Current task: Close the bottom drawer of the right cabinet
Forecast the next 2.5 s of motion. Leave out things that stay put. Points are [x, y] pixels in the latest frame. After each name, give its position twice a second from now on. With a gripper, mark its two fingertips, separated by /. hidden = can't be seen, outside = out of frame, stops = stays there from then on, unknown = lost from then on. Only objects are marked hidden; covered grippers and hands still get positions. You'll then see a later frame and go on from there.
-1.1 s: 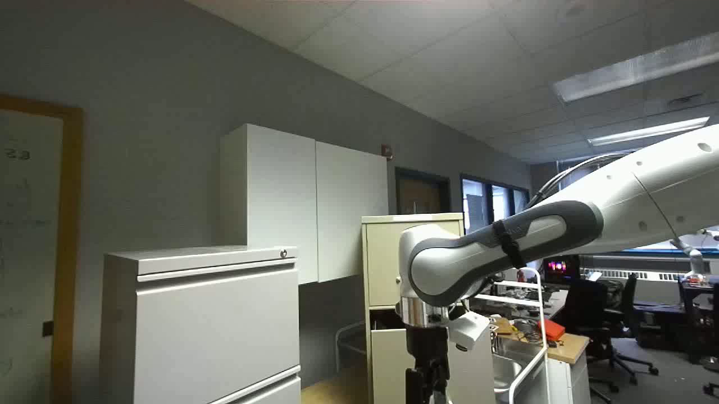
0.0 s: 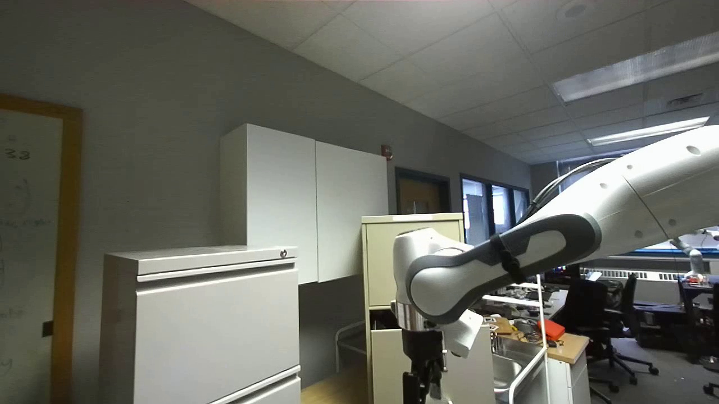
beige filing cabinet drawer: [431, 374] [431, 374] [431, 374] [429, 370] [424, 361] [421, 354]
gripper: [435, 398]/outside [409, 394]/outside [394, 365]/[394, 366] [384, 352]/[384, 352] [382, 349]/[382, 349] [383, 333]/[383, 333]

